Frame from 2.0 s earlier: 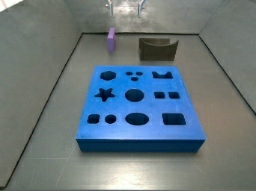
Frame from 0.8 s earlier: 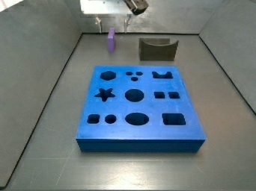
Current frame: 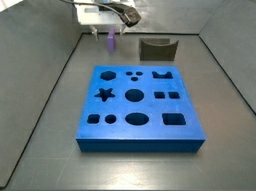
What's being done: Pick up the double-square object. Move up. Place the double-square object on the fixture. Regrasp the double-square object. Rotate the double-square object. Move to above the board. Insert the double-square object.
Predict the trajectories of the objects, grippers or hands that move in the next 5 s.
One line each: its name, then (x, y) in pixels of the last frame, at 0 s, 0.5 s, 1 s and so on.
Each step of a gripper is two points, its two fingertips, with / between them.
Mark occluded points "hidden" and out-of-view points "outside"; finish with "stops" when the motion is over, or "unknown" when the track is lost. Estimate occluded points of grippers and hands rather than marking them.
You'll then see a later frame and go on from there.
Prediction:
purple double-square peg: (111, 40) (111, 40) (107, 40) (107, 39) (107, 35) (107, 27) (107, 19) (105, 6) (109, 3) (114, 1) (125, 1)
gripper: (120, 41)/(100, 41) (119, 44)/(98, 44) (113, 45)/(104, 45) (112, 44)/(103, 44) (114, 43)/(104, 43) (113, 33)/(104, 34) (114, 24)/(104, 24) (113, 11)/(103, 12) outside outside/(111, 0) outside/(120, 1)

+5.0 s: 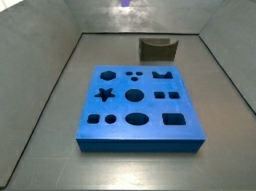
purple double-square peg: (125, 1) (137, 1) (145, 2) (152, 4) (158, 6) (160, 15) (159, 28) (159, 33) (158, 36) stops
gripper: outside/(120, 1) (145, 2)/(131, 3) (152, 4)/(139, 5) (160, 5)/(147, 5) (168, 5)/(156, 5) (167, 21)/(155, 21) (165, 39)/(155, 39) (165, 44)/(155, 43) (174, 35)/(150, 35) (178, 16)/(152, 16) (184, 1)/outside

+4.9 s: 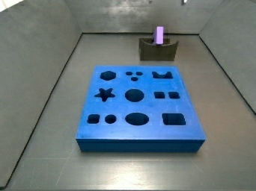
purple double-square peg: (158, 36) (158, 36) (158, 36) (158, 36) (158, 36) (158, 36) (158, 36) (158, 36) (158, 36) (157, 35) (150, 27)
gripper: (183, 3)/(154, 2) (184, 2)/outside (183, 2)/outside (181, 0)/outside outside outside (176, 1)/outside (172, 21)/(146, 21) (169, 36)/(146, 36) (164, 43)/(151, 43) (156, 32)/(145, 32)

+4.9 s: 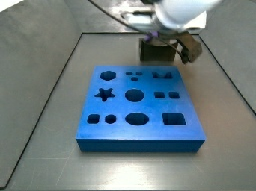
purple double-square peg: (152, 30) (141, 14) (125, 2) hidden hidden hidden (104, 1) (103, 1) (104, 1) stops
gripper: (158, 36)/(147, 35) (146, 17)/(134, 17) outside outside outside outside outside outside outside outside outside

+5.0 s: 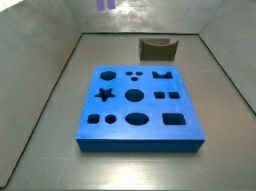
purple double-square peg: (106, 1) (105, 5) (104, 8) (105, 24) (106, 36) (107, 40) (108, 42) stops
gripper: outside outside (101, 6)/(102, 2) (103, 23)/(104, 19) (104, 37)/(105, 33) (105, 45)/(106, 36) (105, 36)/(106, 25) (104, 24)/(104, 15) (108, 24)/(99, 15) (113, 23)/(95, 16) (115, 21)/(92, 18)

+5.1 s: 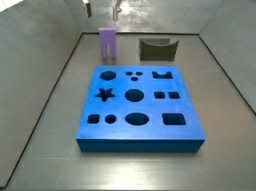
purple double-square peg: (108, 42) (108, 42) (107, 42) (105, 42) (110, 34) (117, 18) (121, 5) (119, 1) (118, 0) hidden (127, 2)
gripper: (116, 21)/(92, 18) (117, 19)/(91, 19) (116, 29)/(91, 29) (117, 42)/(93, 42) (117, 35)/(106, 35) (124, 18)/(113, 19) outside outside outside outside outside

